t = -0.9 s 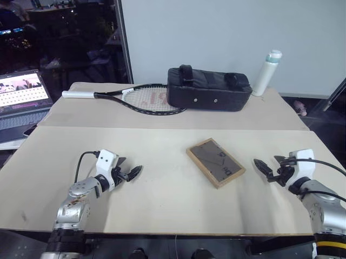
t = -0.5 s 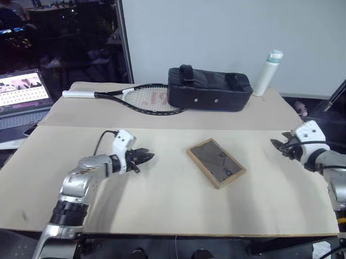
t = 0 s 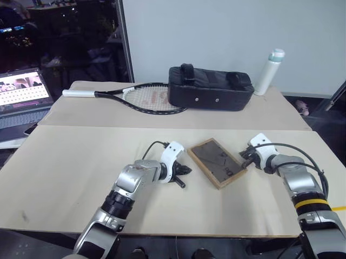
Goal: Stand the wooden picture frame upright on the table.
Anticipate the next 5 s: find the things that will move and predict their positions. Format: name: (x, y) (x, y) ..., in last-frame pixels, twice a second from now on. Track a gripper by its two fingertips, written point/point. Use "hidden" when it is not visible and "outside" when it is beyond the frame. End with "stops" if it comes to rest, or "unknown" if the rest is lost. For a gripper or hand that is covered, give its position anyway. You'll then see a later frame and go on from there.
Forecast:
wooden picture frame: (216, 163) (189, 167) (170, 170) (170, 171) (172, 170) (167, 166) (174, 159) (181, 155) (181, 153) (176, 156) (176, 153)
left gripper: (191, 170)/(189, 168) (167, 173)/(165, 171) (148, 185)/(147, 183) (142, 192)/(139, 193) (175, 183)/(162, 193) (173, 183)/(165, 188) (178, 180)/(172, 180) (184, 177)/(178, 177) (183, 175)/(177, 176) (177, 176)/(170, 179) (176, 171)/(168, 179)
right gripper: (239, 153)/(242, 152) (208, 169)/(209, 167) (192, 174)/(194, 172) (207, 174)/(208, 172) (193, 181)/(195, 179) (203, 163)/(204, 161) (187, 156)/(191, 146) (173, 160)/(179, 144) (177, 164)/(183, 146) (189, 169)/(192, 150) (209, 152)/(219, 132)

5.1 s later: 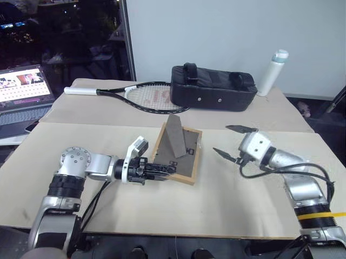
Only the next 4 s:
wooden picture frame: (176, 153) (174, 152) (179, 155) (185, 144) (190, 129) (190, 135) (189, 141) (191, 145) (192, 148)
left gripper: (176, 169)/(168, 179) (176, 169)/(168, 177) (180, 171)/(171, 180) (165, 159)/(157, 162) (145, 144)/(139, 138) (147, 148)/(139, 141) (148, 152)/(139, 144) (147, 159)/(138, 147) (148, 163)/(140, 149)
right gripper: (213, 148)/(225, 127) (197, 144)/(207, 123) (195, 150)/(199, 128) (193, 148)/(198, 131) (190, 145)/(196, 135) (187, 156)/(193, 147) (184, 167)/(191, 159) (186, 176)/(192, 166) (190, 184)/(195, 170)

